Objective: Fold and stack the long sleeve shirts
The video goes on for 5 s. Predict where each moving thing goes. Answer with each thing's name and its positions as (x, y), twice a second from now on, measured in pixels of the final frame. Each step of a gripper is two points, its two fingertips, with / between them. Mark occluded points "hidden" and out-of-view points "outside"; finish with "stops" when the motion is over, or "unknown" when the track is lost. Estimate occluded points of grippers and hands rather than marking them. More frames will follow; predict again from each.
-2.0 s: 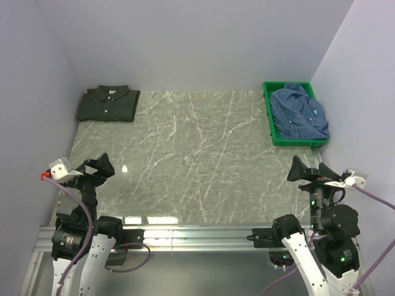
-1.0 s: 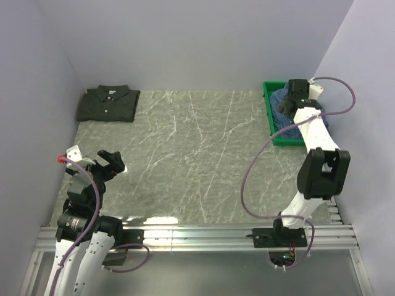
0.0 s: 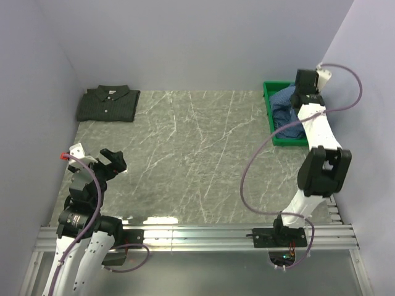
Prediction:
blue checked long sleeve shirt: (295, 111) (257, 70) (174, 156) (173, 177) (172, 177) (172, 177) (172, 177) (134, 146) (148, 148) (170, 154) (170, 154)
robot's left gripper: (100, 161)/(120, 152) (99, 161)/(119, 152) (104, 160)/(125, 152) (125, 165)/(143, 155) (129, 154)/(145, 145) (131, 159)/(147, 154) (142, 159)/(142, 159) (103, 84)/(103, 84) (171, 97)/(171, 97) (234, 119)/(255, 125) (140, 139)/(159, 130)
robot's right gripper: (302, 100)/(302, 100) (272, 30)/(272, 30) (205, 129)/(215, 125) (221, 164)/(235, 161) (209, 167)/(222, 164) (208, 168)/(220, 165) (208, 170)/(220, 167) (211, 168)/(224, 165) (226, 154)/(239, 153) (239, 156)/(253, 156) (209, 172)/(222, 168)

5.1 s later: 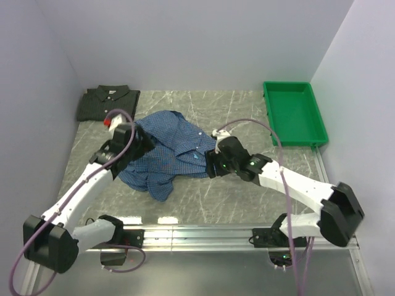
blue checked long sleeve shirt: (170, 154) (170, 153) (170, 153) (185, 149) (187, 148) (187, 148) (187, 148) (187, 148) (187, 147) (188, 148) (191, 148)
robot's left gripper: (134, 154)/(152, 143) (135, 178)/(149, 165) (137, 178)/(151, 165) (137, 179)/(152, 167) (136, 177)/(149, 165) (141, 180)/(153, 168) (142, 179)/(154, 168) (142, 180)/(154, 168) (141, 180)/(154, 168) (140, 176)/(152, 164) (150, 170)/(153, 166)
robot's right gripper: (206, 171)/(218, 166) (201, 165)/(213, 163) (209, 156)/(209, 156) (249, 110)/(253, 113) (194, 149)/(205, 145) (183, 173)/(192, 165) (188, 169)/(191, 165) (184, 162)/(187, 158) (186, 161)/(186, 161) (224, 140)/(224, 140) (255, 143)/(255, 143)

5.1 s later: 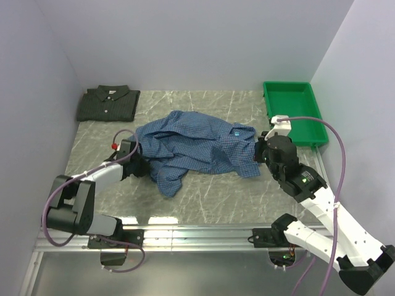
blue checked long sleeve shirt: (192, 148) (186, 147) (179, 157) (183, 161) (185, 162) (186, 165) (186, 167) (185, 167) (184, 169) (186, 170) (188, 170)
robot's left gripper: (151, 169)/(152, 168) (122, 130)/(124, 129) (104, 152)/(124, 144) (128, 170)/(146, 161) (136, 174)/(154, 165) (137, 178)/(154, 169) (146, 167)/(165, 160) (160, 167)/(177, 161) (159, 174)/(175, 168) (159, 182)/(175, 177) (160, 193)/(179, 189)
robot's right gripper: (256, 144)/(256, 144) (265, 145)/(265, 145) (226, 174)/(226, 174) (221, 167)/(232, 165) (230, 163)/(238, 166) (241, 181)/(250, 186) (219, 162)/(229, 160) (188, 151)/(198, 143) (189, 145)/(194, 140) (208, 121)/(208, 121) (228, 94)/(238, 94)

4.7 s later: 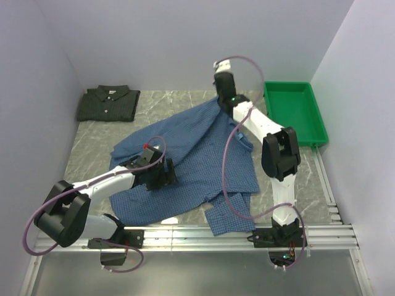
robot's left gripper: (161, 188)/(178, 183) (160, 185)/(178, 181) (139, 168)/(157, 158) (131, 170)/(147, 157) (129, 162)/(144, 149) (143, 160)/(160, 153) (153, 158)/(155, 157) (153, 104)/(153, 104) (132, 71)/(151, 64) (128, 133)/(144, 123) (129, 153)/(139, 140)
robot's right gripper: (228, 92)/(228, 92) (228, 108)/(239, 108) (224, 150)/(231, 152) (237, 164)/(244, 170) (249, 174)/(257, 180) (233, 162)/(242, 165) (233, 164)/(242, 167) (233, 165)/(242, 167) (232, 165)/(242, 166) (222, 168)/(231, 168) (219, 174)/(228, 173)

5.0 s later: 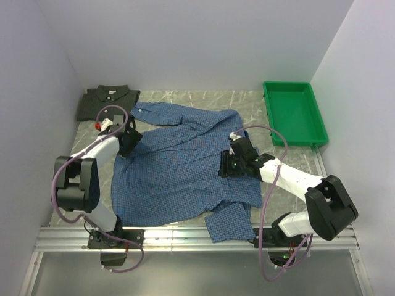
blue checked long sleeve shirt: (186, 168) (186, 168) (185, 167) (185, 166) (185, 166) (190, 158) (186, 164) (187, 165) (188, 167) (190, 171) (192, 174)
robot's left gripper: (129, 153)/(139, 140) (133, 135)/(134, 134) (124, 124)/(131, 115) (119, 133)/(133, 118) (135, 173)/(150, 160) (142, 148)/(156, 136) (134, 170)/(149, 157) (171, 146)/(190, 142) (186, 164)/(205, 165) (186, 183)/(205, 187) (189, 189)/(207, 194)
robot's right gripper: (219, 174)/(228, 173) (218, 174)/(228, 173) (221, 174)/(230, 173) (224, 172)/(233, 172) (229, 169)/(237, 172) (235, 158)/(243, 163) (230, 181)/(239, 185) (218, 133)/(228, 132) (212, 122)/(222, 120) (202, 129)/(212, 125) (201, 131)/(209, 130)

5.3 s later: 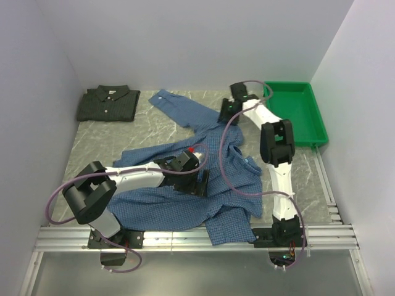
blue checked long sleeve shirt: (193, 175) (193, 172) (190, 171) (189, 169) (190, 165) (193, 161) (196, 157) (195, 154) stops
robot's left gripper: (189, 192)/(206, 197) (191, 178)/(210, 182) (158, 150)/(176, 144) (140, 138)/(156, 130) (145, 141)/(164, 133) (145, 167)/(163, 159) (149, 142)/(166, 135) (138, 144)/(155, 135) (123, 191)/(139, 177) (123, 200)/(137, 185) (130, 193)/(130, 193)
robot's right gripper: (218, 122)/(226, 125) (228, 119)/(237, 122) (222, 148)/(230, 150) (245, 159)/(252, 163) (241, 152)/(249, 155) (229, 164)/(240, 167) (224, 146)/(237, 149) (234, 139)/(248, 144) (252, 174)/(266, 182) (249, 182)/(262, 190) (255, 187)/(255, 187)

